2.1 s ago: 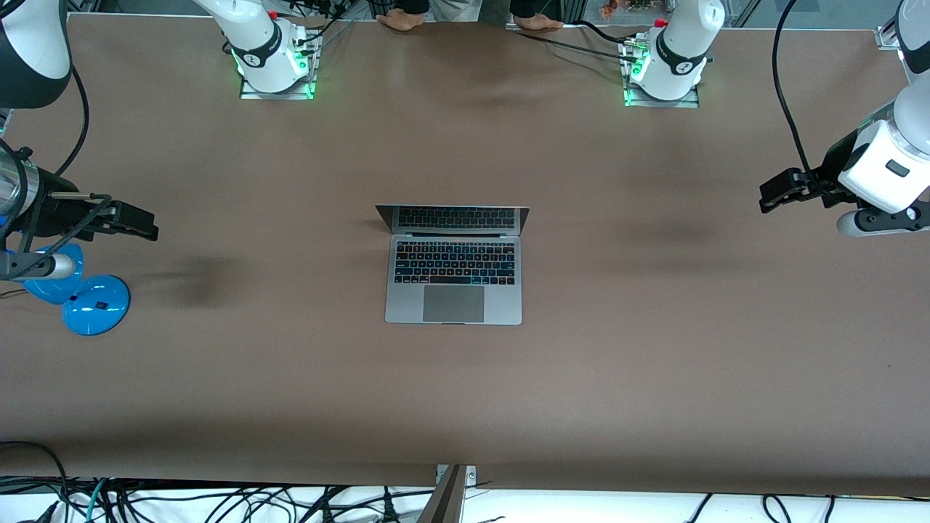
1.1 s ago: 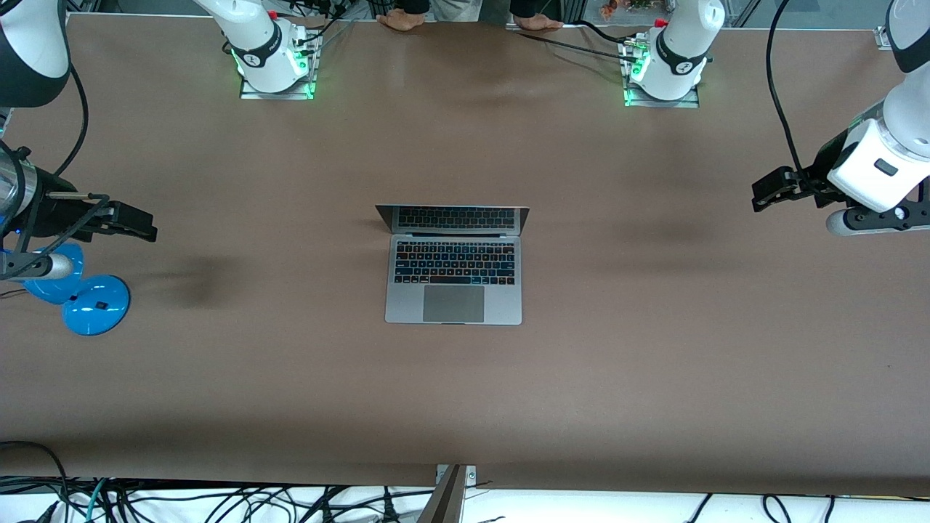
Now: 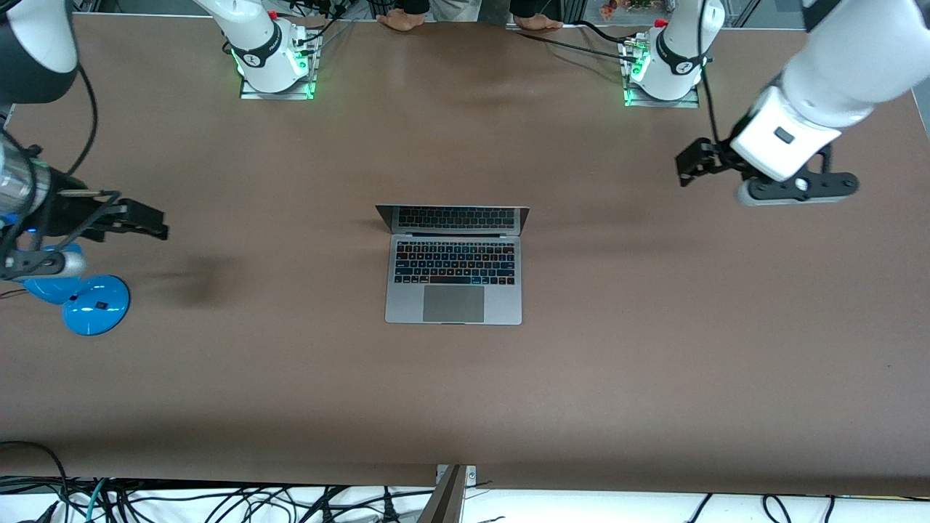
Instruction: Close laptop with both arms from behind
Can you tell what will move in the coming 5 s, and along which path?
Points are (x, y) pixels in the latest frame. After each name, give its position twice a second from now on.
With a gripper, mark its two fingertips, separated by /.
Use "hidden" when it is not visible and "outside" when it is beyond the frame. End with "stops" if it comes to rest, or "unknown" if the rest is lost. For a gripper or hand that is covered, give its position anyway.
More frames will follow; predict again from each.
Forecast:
robot's left gripper: (682, 181)/(739, 178) (629, 161)/(686, 159) (580, 135)/(632, 133) (535, 138)/(581, 131) (518, 160)/(558, 149) (516, 175)/(524, 173) (516, 187)/(516, 187) (516, 204)/(516, 204) (516, 214)/(516, 214) (523, 210)/(523, 210) (520, 197)/(520, 197)
robot's right gripper: (106, 236)/(164, 234) (199, 226)/(254, 214) (292, 201)/(346, 192) (338, 187)/(384, 188) (378, 179)/(398, 182) (398, 178)/(400, 179) (408, 191)/(409, 191) (415, 196)/(417, 196) (422, 191)/(423, 191) (427, 203)/(428, 204) (421, 208)/(423, 209)

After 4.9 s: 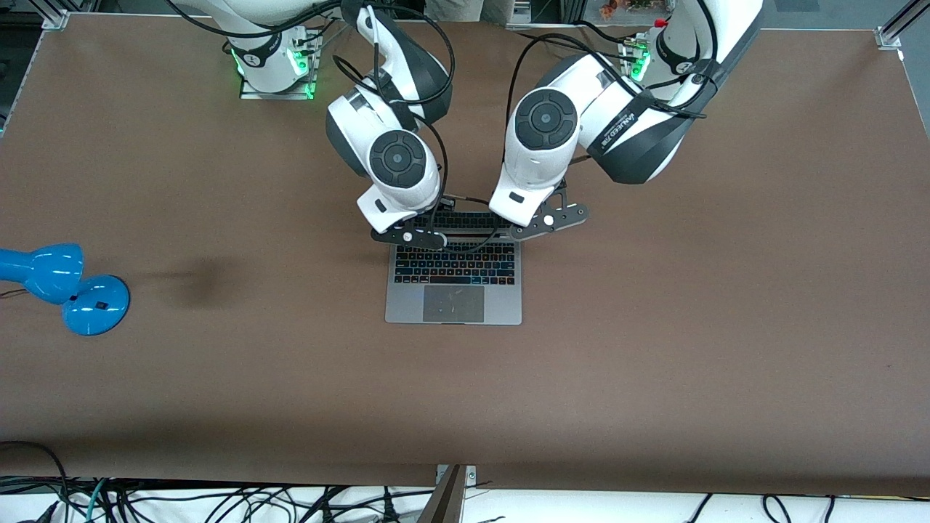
robot's left gripper: (525, 202)/(525, 202) (508, 191)/(508, 191) (510, 205)/(510, 205) (510, 224)/(510, 224) (507, 234)/(508, 233) (506, 245)/(507, 244) (506, 255)/(507, 255) (505, 267)/(506, 267) (506, 276)/(506, 276) (506, 281)/(506, 281) (505, 284)/(505, 284)
robot's right gripper: (423, 208)/(424, 208) (418, 211)/(420, 212) (419, 215)/(421, 216) (417, 222)/(419, 222) (418, 238)/(419, 239) (416, 252)/(418, 252) (416, 262)/(417, 262) (415, 269)/(416, 269) (418, 279)/(419, 280) (419, 287)/(420, 287) (417, 292)/(417, 292)

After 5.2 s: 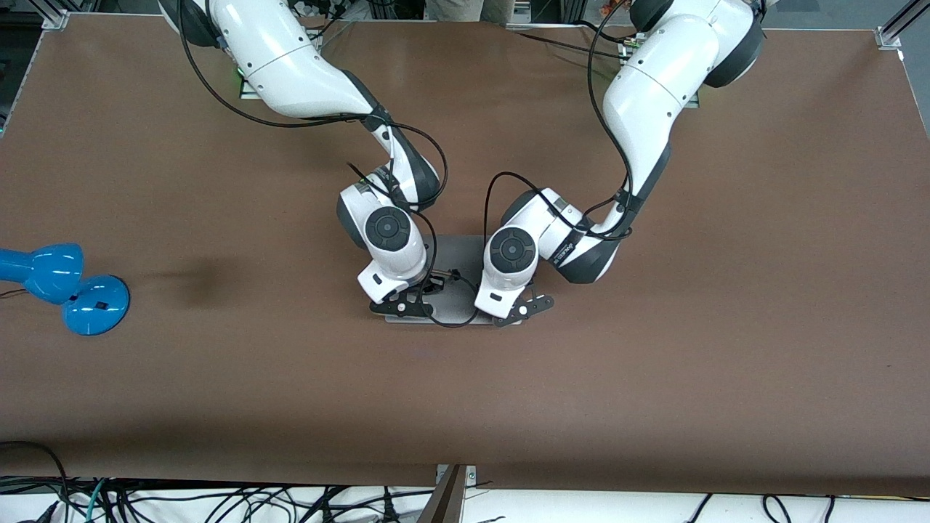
robot's left gripper: (504, 285)/(504, 285) (504, 286)/(504, 286) (504, 286)/(504, 286) (506, 290)/(519, 284) (519, 270)/(563, 255) (540, 218)/(589, 203) (601, 168)/(654, 154) (704, 171)/(760, 163) (796, 172)/(853, 169) (809, 157)/(865, 155) (802, 155)/(859, 154)
robot's right gripper: (418, 294)/(418, 294) (418, 294)/(418, 294) (414, 292)/(415, 292) (391, 276)/(418, 279) (344, 255)/(386, 263) (248, 242)/(304, 249) (144, 241)/(204, 246) (83, 242)/(142, 248) (64, 241)/(122, 246) (64, 241)/(122, 243) (74, 243)/(130, 245)

